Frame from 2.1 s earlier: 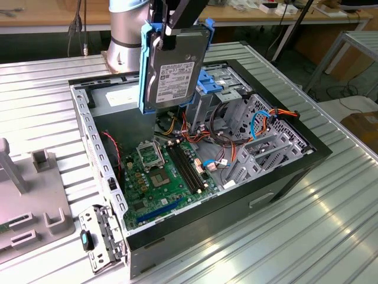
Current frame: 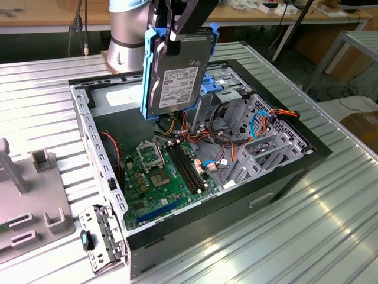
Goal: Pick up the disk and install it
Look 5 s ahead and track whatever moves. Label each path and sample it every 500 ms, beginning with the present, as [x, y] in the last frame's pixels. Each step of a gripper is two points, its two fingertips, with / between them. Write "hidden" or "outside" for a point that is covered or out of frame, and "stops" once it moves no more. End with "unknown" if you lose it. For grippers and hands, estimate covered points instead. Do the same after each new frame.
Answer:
hard disk in blue caddy: [179, 72] [181, 73] [182, 74] [184, 75] [191, 82] [196, 88] [201, 93] [214, 90] [227, 87] [232, 86] [233, 86]
gripper: [165, 44]/[174, 54] [165, 44]/[174, 54] [167, 44]/[175, 54] [170, 47]/[179, 57] [176, 52]/[185, 63] [185, 61]/[195, 72] [189, 64]/[199, 76] [207, 62]/[217, 73] [225, 59]/[235, 70] stops

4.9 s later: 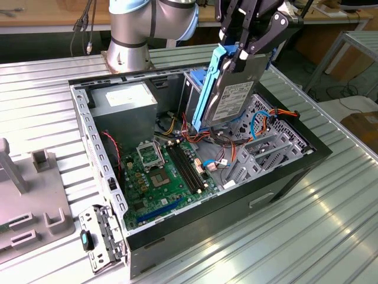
hard disk in blue caddy: [232, 86] [235, 86] [237, 85] [237, 85] [239, 85] [242, 84] [244, 84] [247, 83] [250, 82] [252, 81] [253, 79]
gripper: [227, 59]/[237, 70] [231, 59]/[241, 69] [231, 58]/[241, 69] [231, 58]/[241, 69] [233, 58]/[244, 68] [236, 58]/[246, 68] [238, 58]/[248, 68] [241, 57]/[252, 67] [244, 57]/[255, 66] [248, 56]/[259, 66] [250, 53]/[260, 62]

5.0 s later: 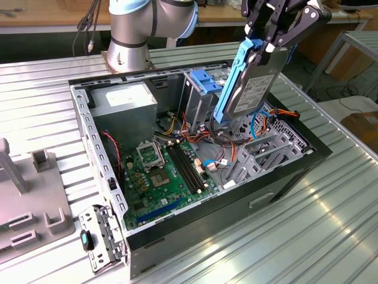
hard disk in blue caddy: [253, 79] [255, 76] [255, 75] [255, 74] [255, 74] [255, 74] [256, 74] [258, 73] [260, 73] [264, 73] [268, 72]
gripper: [250, 53]/[260, 62] [251, 49]/[262, 59] [252, 48]/[263, 58] [252, 47]/[263, 57] [252, 47]/[263, 57] [251, 47]/[262, 57] [251, 47]/[262, 57] [254, 46]/[265, 56] [257, 46]/[268, 56] [261, 46]/[272, 55] [266, 45]/[277, 54]

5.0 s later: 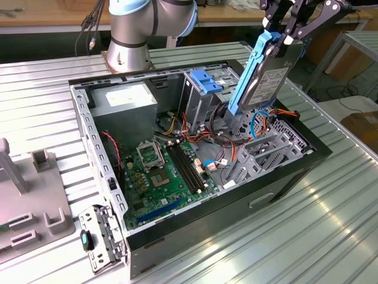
hard disk in blue caddy: [268, 72] [272, 71] [276, 71] [279, 70] [281, 70] [282, 71] [283, 72] [284, 72] [294, 82] [305, 94] [305, 100]
gripper: [266, 45]/[277, 54] [273, 44]/[284, 53] [278, 44]/[289, 53] [278, 44]/[289, 53] [278, 44]/[289, 53] [278, 44]/[289, 53] [278, 44]/[290, 53] [283, 45]/[294, 54] [292, 52]/[304, 62] [308, 64]/[320, 75] [312, 73]/[325, 84]

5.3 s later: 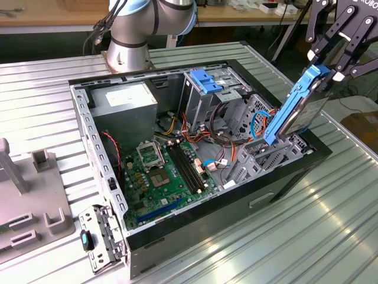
hard disk in blue caddy: [304, 103] [304, 103] [303, 104] [301, 104] [299, 103] [296, 106] [292, 109] [287, 113] [285, 114] [283, 115] [282, 117]
gripper: [310, 75]/[323, 86] [309, 76]/[322, 87] [308, 76]/[321, 87] [305, 77]/[318, 88] [304, 76]/[316, 86] [300, 78]/[312, 89] [294, 84]/[306, 95] [291, 87]/[303, 98] [289, 88]/[301, 99] [287, 89]/[299, 100] [286, 91]/[297, 102]

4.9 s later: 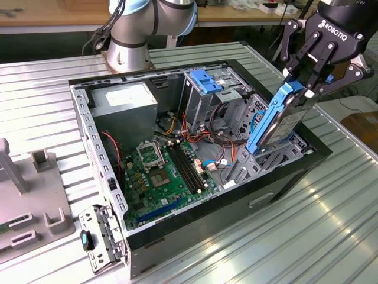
hard disk in blue caddy: [282, 117] [279, 121] [275, 126] [271, 132] [268, 137] [265, 141] [262, 145] [261, 147] [260, 149] [253, 162] [253, 162]
gripper: [286, 91]/[297, 102] [284, 94]/[295, 105] [280, 100]/[291, 111] [275, 109]/[285, 119] [271, 115]/[281, 125] [268, 120]/[277, 130] [265, 125]/[273, 135] [263, 128]/[271, 139] [263, 128]/[271, 139] [261, 125]/[274, 141] [262, 125]/[275, 140]

